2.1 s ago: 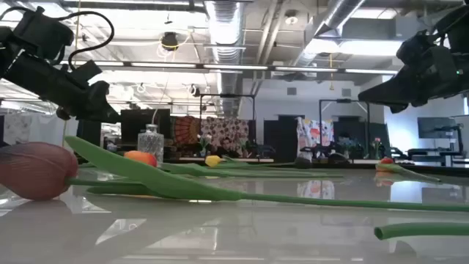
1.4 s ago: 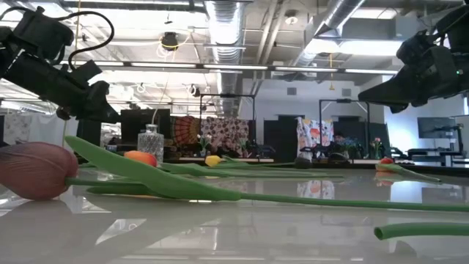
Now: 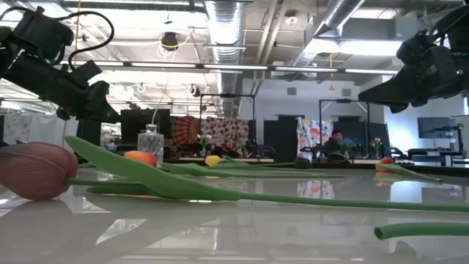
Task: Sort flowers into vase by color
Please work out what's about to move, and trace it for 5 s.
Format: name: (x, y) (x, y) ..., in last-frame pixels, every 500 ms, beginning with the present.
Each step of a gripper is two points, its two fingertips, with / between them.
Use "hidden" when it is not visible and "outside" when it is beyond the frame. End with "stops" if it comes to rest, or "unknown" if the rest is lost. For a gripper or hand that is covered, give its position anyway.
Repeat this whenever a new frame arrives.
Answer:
robot's left gripper: (116, 122)/(121, 121) (116, 122)/(121, 121) (117, 122)/(122, 120) (139, 81)/(140, 74) (148, 38)/(145, 29) (182, 82)/(184, 77) (226, 113)/(228, 114) (236, 154)/(237, 156) (223, 155)/(223, 157) (208, 98)/(209, 98) (190, 72)/(190, 70)
robot's right gripper: (359, 98)/(358, 100) (359, 98)/(358, 100) (356, 85)/(355, 86) (348, 53)/(348, 54) (315, 44)/(315, 45) (290, 64)/(290, 66) (273, 101)/(275, 102) (285, 127)/(287, 125) (277, 121)/(278, 120) (248, 137)/(248, 135) (245, 166)/(244, 163)

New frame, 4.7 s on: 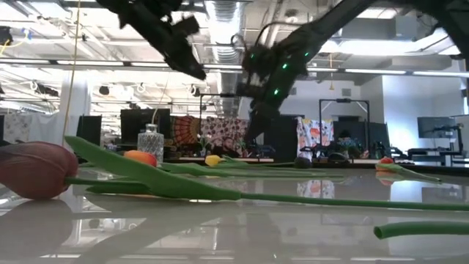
dark purple flower: (278, 164) (278, 164) (280, 160) (281, 156) (283, 153) (297, 103) (311, 72) hidden hidden hidden hidden
robot's left gripper: (204, 77)/(205, 75) (186, 77)/(187, 75) (187, 77)/(188, 76) (187, 78)/(188, 76) (186, 79)/(187, 77) (183, 83)/(182, 80) (178, 83)/(176, 78) (169, 67)/(168, 64) (170, 39)/(168, 30) (170, 34)/(167, 28) (189, 21)/(187, 18)
robot's right gripper: (243, 145)/(242, 143) (242, 162)/(241, 159) (251, 168)/(248, 165) (263, 173)/(261, 172) (263, 151)/(263, 151) (284, 100)/(283, 100) (315, 73)/(315, 73) (390, 38)/(390, 38) outside outside outside

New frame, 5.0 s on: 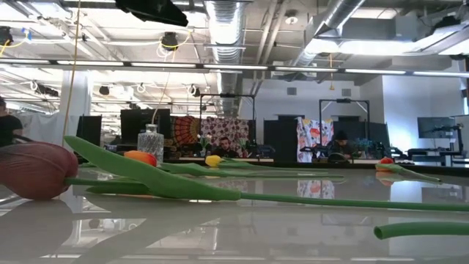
robot's left gripper: (189, 21)/(187, 18) (202, 19)/(200, 17) (196, 4)/(193, 0) (194, 5)/(191, 1) (189, 19)/(185, 16) (186, 24)/(183, 21) (185, 27)/(181, 24) (184, 29)/(179, 27) (184, 29)/(179, 27) (182, 31)/(177, 30) (182, 32)/(177, 30)

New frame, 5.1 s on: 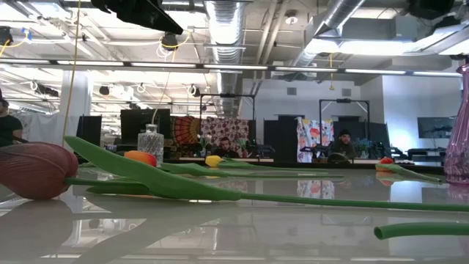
tulip with green leafy stem: (85, 165) (85, 165) (85, 165) (85, 165) (85, 165) (85, 165) (110, 122) (141, 69) (176, 25) (211, 21) (231, 19)
robot's left gripper: (182, 32)/(177, 30) (174, 44)/(169, 42) (152, 72)/(154, 71) (108, 122)/(115, 126) (78, 162)/(85, 166) (81, 171)/(83, 171) (107, 122)/(107, 122) (157, 17)/(157, 17) outside outside outside
robot's right gripper: outside (383, 1)/(392, 11) (278, 37)/(278, 44) (267, 101)/(265, 104) (273, 100)/(271, 104) (271, 97)/(268, 101) (272, 91)/(268, 95) (233, 54)/(231, 59) outside outside/(204, 7) (209, 9)/(209, 10)

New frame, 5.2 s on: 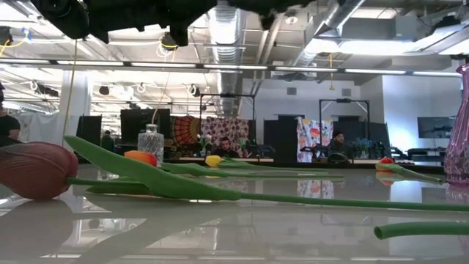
tulip with green leafy stem: (239, 18) hidden (405, 25) (433, 24) (429, 32) (431, 27) (434, 24) (437, 25) stops
robot's left gripper: (216, 2)/outside (207, 51)/(204, 41) (207, 51)/(204, 40) (208, 54)/(206, 44) (207, 58)/(205, 48) (207, 58)/(205, 48) (207, 57)/(205, 47) (207, 53)/(201, 42) (200, 50)/(177, 32) (204, 91)/(175, 80) (207, 156)/(182, 155)
robot's right gripper: (229, 0)/(229, 0) outside outside (404, 6)/(404, 7) (405, 17)/(404, 19) (422, 21)/(419, 27) outside/(429, 7) outside outside outside outside

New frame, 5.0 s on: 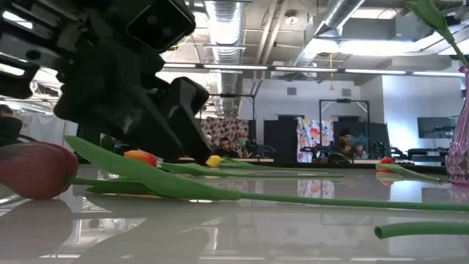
mauve pink tulip: (194, 186) (194, 186) (194, 186) (194, 186) (198, 188) hidden hidden hidden hidden (462, 32) (456, 34)
robot's left gripper: (207, 156)/(182, 155) (214, 147)/(195, 149) (166, 97)/(146, 95) (127, 52)/(103, 39) (124, 55)/(100, 43) (115, 52)/(87, 38) (111, 47)/(82, 34) outside outside (210, 21)/(208, 16) (210, 23)/(207, 16)
robot's right gripper: outside outside (241, 75)/(246, 93) (248, 178)/(253, 175) (276, 236)/(278, 228) (263, 26)/(263, 26) outside outside outside outside outside

